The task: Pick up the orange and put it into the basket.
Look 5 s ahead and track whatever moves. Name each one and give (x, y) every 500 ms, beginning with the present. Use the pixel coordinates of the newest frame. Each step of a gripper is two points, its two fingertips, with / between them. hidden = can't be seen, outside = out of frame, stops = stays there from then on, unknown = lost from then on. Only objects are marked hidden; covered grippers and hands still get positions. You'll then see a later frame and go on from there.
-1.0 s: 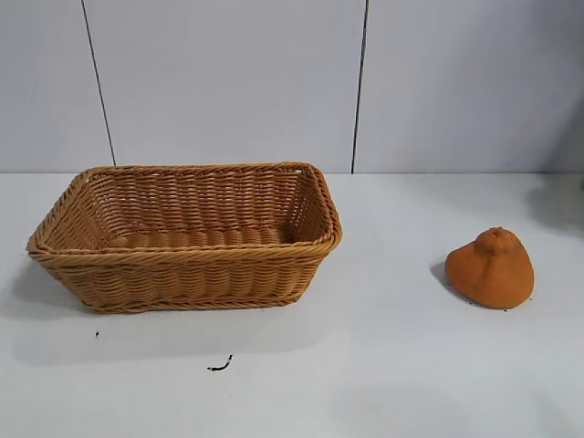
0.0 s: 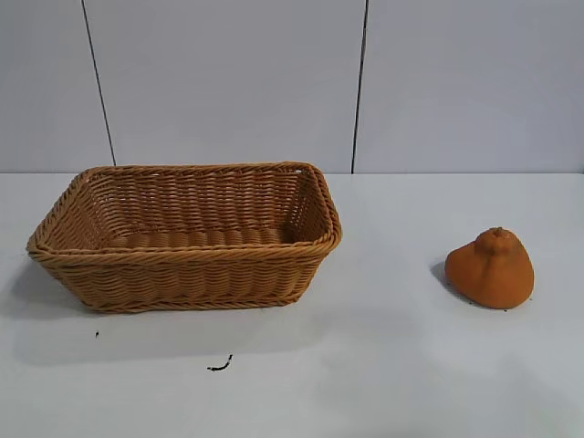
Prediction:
orange plush fruit: (491, 270) (491, 270) (491, 270) (491, 270) (491, 270) (494, 265) (497, 261) (469, 229) (400, 164) (331, 103) (258, 179)
black robot gripper: outside outside (503, 125)/(582, 128) (473, 172)/(556, 172) (443, 220)/(527, 217) (456, 238)/(516, 232) (470, 256)/(504, 247) (447, 236)/(467, 226) (379, 169)/(398, 160) (311, 108)/(329, 100) (239, 184)/(256, 176)

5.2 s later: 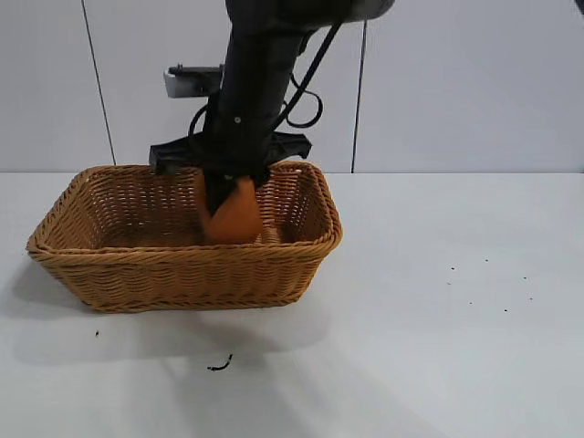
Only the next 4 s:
orange plush fruit: (229, 210) (216, 242) (207, 243) stops
black robot gripper: (211, 214)/(227, 206) (203, 184)/(278, 170) (296, 107)/(376, 100) (414, 99)/(491, 98) (462, 109)/(535, 110) (510, 119)/(579, 123) outside outside outside

